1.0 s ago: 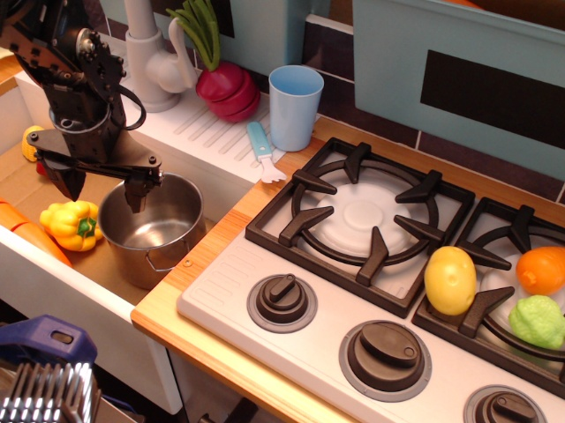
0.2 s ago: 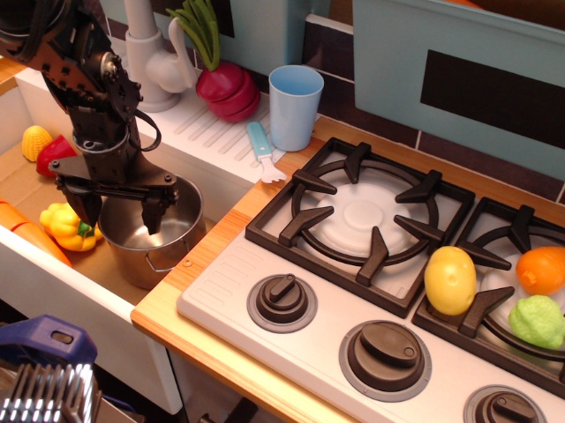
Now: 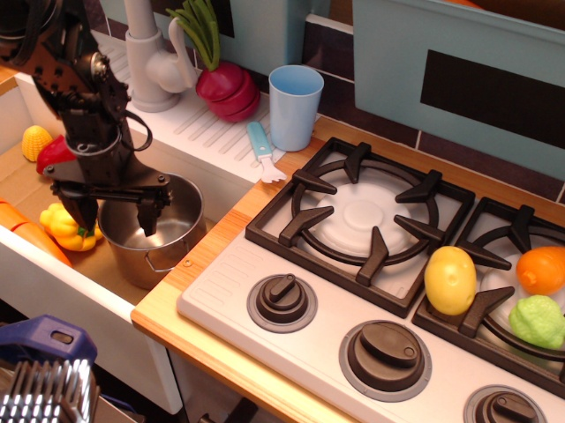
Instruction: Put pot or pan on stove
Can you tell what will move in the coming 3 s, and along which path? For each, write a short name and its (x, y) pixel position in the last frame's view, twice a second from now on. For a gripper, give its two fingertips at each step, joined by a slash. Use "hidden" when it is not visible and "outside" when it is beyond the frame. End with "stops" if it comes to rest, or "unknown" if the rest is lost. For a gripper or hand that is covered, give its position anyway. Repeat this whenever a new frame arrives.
stainless steel pot: (153, 231) (156, 230) (161, 231) (162, 208) (201, 166) (270, 144) (339, 143)
black robot gripper: (89, 231)/(149, 236) (98, 244)/(141, 245) (111, 249)/(124, 248) (102, 219)/(116, 221) (137, 177)/(150, 175) (202, 152)/(216, 147) (269, 153)/(285, 146)

